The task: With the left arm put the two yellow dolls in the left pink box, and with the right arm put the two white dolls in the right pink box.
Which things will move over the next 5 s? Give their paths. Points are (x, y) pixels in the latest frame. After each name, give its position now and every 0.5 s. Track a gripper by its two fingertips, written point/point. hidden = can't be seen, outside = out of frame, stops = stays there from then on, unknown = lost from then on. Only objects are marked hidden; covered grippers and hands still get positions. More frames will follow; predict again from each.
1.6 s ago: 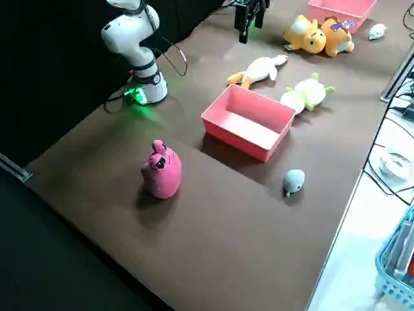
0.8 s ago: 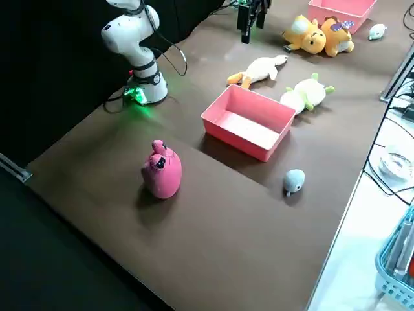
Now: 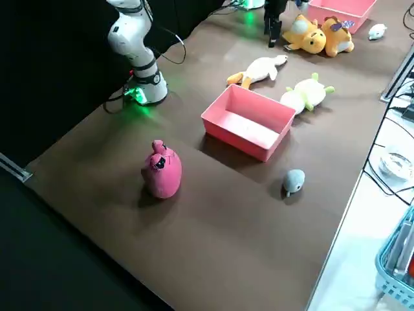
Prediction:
white and green plush turtle: (307, 95) (307, 95) (307, 95) (307, 95) (307, 95) (306, 95) (307, 88) (308, 73) (286, 85) (262, 98) (238, 111)
orange-yellow plush with purple wings: (337, 37) (337, 37) (338, 34) (339, 26) (341, 18) hidden hidden (344, 3) (343, 4) stops
left gripper: (271, 47)/(267, 34) (271, 58)/(262, 47) (276, 70)/(264, 61) (290, 81)/(276, 73) (304, 93)/(287, 85) (304, 95)/(294, 90) (303, 85)/(299, 82) (306, 67)/(302, 64) (285, 79)/(281, 76) (262, 93)/(259, 89) (239, 106)/(236, 103)
right gripper: outside outside (336, 20)/(346, 17) (341, 15)/(348, 12) (345, 9)/(350, 7) outside outside outside outside outside (336, 6)/(343, 1)

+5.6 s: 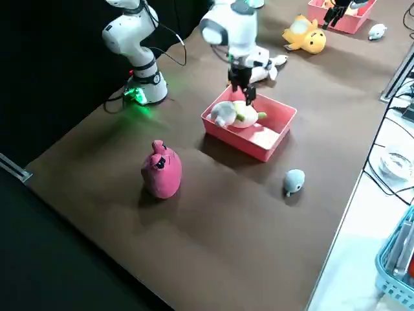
white plush goose with orange feet: (258, 71) (258, 71) (259, 71) (259, 71) (259, 72) (260, 80) (260, 89) (259, 97) (256, 107) (254, 117) (253, 121)
yellow plush with white belly: (305, 36) (305, 36) (305, 35) (312, 29) (318, 23) (325, 15) (331, 6) (335, 1) (337, 2) stops
left gripper: (249, 104)/(234, 91) (258, 84)/(245, 72) (267, 66)/(255, 56) (267, 69)/(260, 62) (267, 72)/(263, 68) (266, 79)/(264, 74) (266, 86)/(264, 81) (265, 95)/(264, 88) (263, 109)/(262, 99) (262, 122)/(261, 109) (267, 106)/(267, 92)
right gripper: (324, 29)/(332, 27) (319, 35)/(325, 31) (315, 39)/(319, 33) (322, 31)/(326, 26) (329, 23)/(332, 20) outside outside outside outside outside outside

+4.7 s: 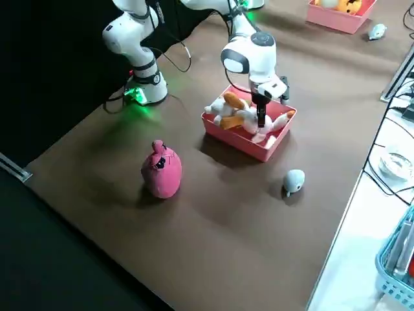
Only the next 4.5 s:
left gripper: (261, 127)/(261, 113) (269, 96)/(270, 82) (267, 63)/(271, 48) (249, 27)/(260, 11) (240, 30)/(254, 14) (240, 35)/(255, 19) (244, 42)/(259, 25) (246, 46)/(261, 29) stops

